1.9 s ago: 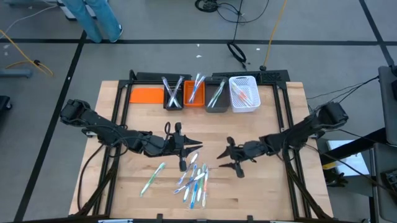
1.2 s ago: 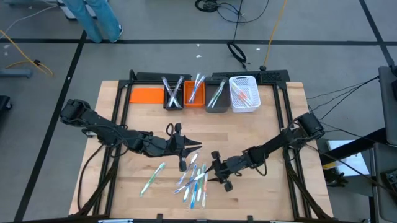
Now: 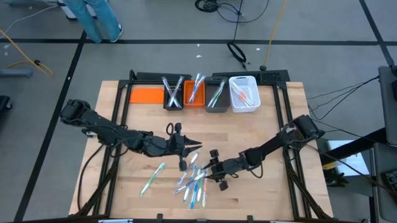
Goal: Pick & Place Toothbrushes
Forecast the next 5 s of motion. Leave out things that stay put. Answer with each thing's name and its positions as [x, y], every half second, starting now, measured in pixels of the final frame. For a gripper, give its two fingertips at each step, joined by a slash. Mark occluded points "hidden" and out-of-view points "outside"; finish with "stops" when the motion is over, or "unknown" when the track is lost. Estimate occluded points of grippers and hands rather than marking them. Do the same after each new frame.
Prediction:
purple and white toothbrush: [189, 183] [189, 183] [189, 183] [187, 182] [187, 172] [193, 139] [202, 127] [204, 130] stops
robot's left gripper: [202, 144]/[202, 146] [202, 143]/[202, 146] [202, 143]/[202, 146] [202, 143]/[202, 146] [202, 143]/[202, 146] [202, 144]/[203, 146] [203, 144]/[203, 146] [203, 142]/[204, 145] [204, 134]/[206, 142] [209, 126]/[211, 137] [212, 130]/[212, 133]
robot's right gripper: [204, 177]/[202, 170] [200, 179]/[198, 172] [203, 178]/[201, 171] [202, 174]/[202, 174] [202, 167]/[202, 166] [208, 142]/[208, 142] [217, 133]/[217, 132] stops

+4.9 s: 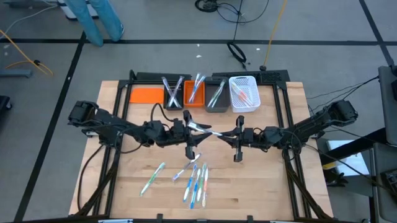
purple and white toothbrush: [205, 130] [205, 130] [202, 130] [194, 123] [181, 105] [170, 96] [172, 94] [174, 93] [176, 92] [178, 91] [180, 91]
robot's left gripper: [212, 127]/[212, 133] [212, 132]/[212, 133] [212, 133]/[212, 133] [201, 126]/[201, 126] [189, 104]/[189, 105] [178, 92]/[178, 92] [175, 89]/[176, 89] [175, 91]/[175, 91] [176, 94]/[176, 94] [173, 93]/[178, 95] [174, 94]/[179, 98]
robot's right gripper: [218, 135]/[218, 135] [217, 137]/[218, 135] [217, 138]/[217, 132] [216, 141]/[217, 132] stops

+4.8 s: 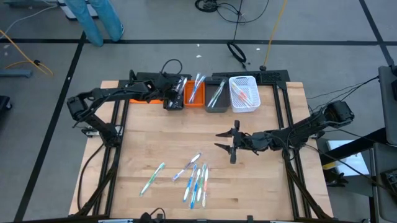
purple and white toothbrush: [187, 167] [187, 167] [187, 167] [187, 167] [188, 167] [191, 165] [194, 163] [201, 157] [207, 153] [209, 154] [210, 154]
robot's left gripper: [173, 92]/[178, 95] [176, 109]/[180, 113] [180, 139]/[183, 145] [179, 166]/[181, 173] [176, 172]/[179, 179] [177, 174]/[177, 175] [179, 172]/[179, 172] [193, 161]/[193, 161] [198, 159]/[198, 159] [201, 159]/[201, 159] [201, 159]/[201, 159]
robot's right gripper: [214, 143]/[216, 135] [215, 143]/[216, 136] [215, 143]/[216, 136] [215, 143]/[216, 136] [215, 143]/[216, 136] [215, 143]/[216, 136] [215, 147]/[215, 140] [215, 152]/[214, 144] [215, 148]/[216, 140] [216, 147]/[216, 141] [216, 145]/[216, 145]

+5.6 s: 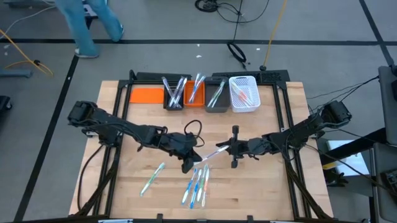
purple and white toothbrush: [212, 155] [212, 153] [211, 152] [211, 151] [211, 151] [210, 150] [209, 149] [209, 147] [208, 142] [207, 134] [207, 130]
robot's left gripper: [202, 159]/[202, 159] [200, 155]/[200, 155] [200, 156]/[200, 156] [201, 154]/[201, 154] [200, 154]/[200, 154] [200, 153]/[200, 154] [201, 150]/[201, 150] [204, 149]/[204, 153] [193, 135]/[194, 142] [190, 135]/[191, 143] [202, 129]/[203, 138]
robot's right gripper: [216, 145]/[216, 145] [216, 145]/[216, 145] [216, 149]/[216, 141] [216, 146]/[216, 146] [216, 148]/[216, 144] [216, 147]/[217, 143] [217, 147]/[217, 147] [217, 145]/[217, 145] [216, 142]/[216, 141] [213, 136]/[213, 136] [214, 134]/[214, 133]

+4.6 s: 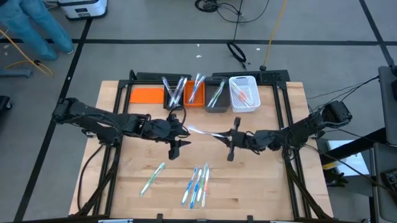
purple and white toothbrush: [207, 133] [207, 129] [209, 128] [210, 126] [197, 115] [184, 104] [172, 95] [170, 93] [173, 93] stops
robot's left gripper: [190, 135]/[191, 142] [205, 128]/[205, 137] [210, 126]/[211, 131] [211, 127]/[211, 127] [210, 127]/[210, 127] [192, 111]/[192, 111] [177, 96]/[177, 96] [171, 89]/[171, 89] [170, 92]/[170, 92] [171, 95]/[172, 96] [171, 92]/[175, 94]

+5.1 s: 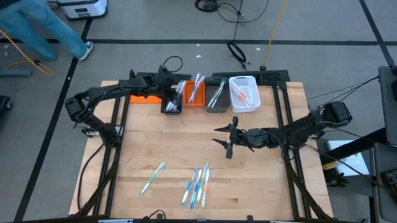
green and white toothbrush: [152, 179] [152, 179] [152, 179] [152, 179] [152, 179] [152, 178] [154, 175] [166, 169] [183, 158] [197, 148] [206, 141]
robot's left gripper: [173, 93]/[177, 96] [175, 120]/[178, 123] [169, 151]/[172, 155] [154, 167]/[158, 171] [151, 174]/[155, 177] [151, 175]/[155, 178] [153, 176]/[154, 176] [169, 169]/[169, 169] [187, 157]/[187, 158] [200, 143]/[201, 143] [206, 137]/[206, 138]

